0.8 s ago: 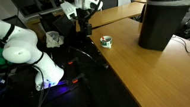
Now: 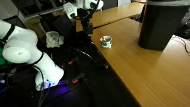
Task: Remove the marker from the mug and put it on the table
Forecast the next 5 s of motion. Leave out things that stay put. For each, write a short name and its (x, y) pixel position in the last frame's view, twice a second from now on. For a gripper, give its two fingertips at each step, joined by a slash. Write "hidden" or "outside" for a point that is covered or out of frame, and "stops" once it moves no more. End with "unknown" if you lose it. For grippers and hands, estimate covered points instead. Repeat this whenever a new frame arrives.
red and white marker: (105, 41) (105, 41) (105, 41) (105, 41) (106, 41) (107, 40) (108, 37) (116, 35) (123, 41) (125, 46) (125, 47)
gripper: (89, 38)/(85, 31) (97, 42)/(96, 36) (104, 39)/(105, 33) (104, 41)/(106, 36) (104, 42)/(107, 38) (105, 42)/(106, 41) (105, 37)/(106, 36) (112, 33)/(113, 32) (121, 42)/(123, 41) (123, 45)/(125, 44) (121, 43)/(127, 39)

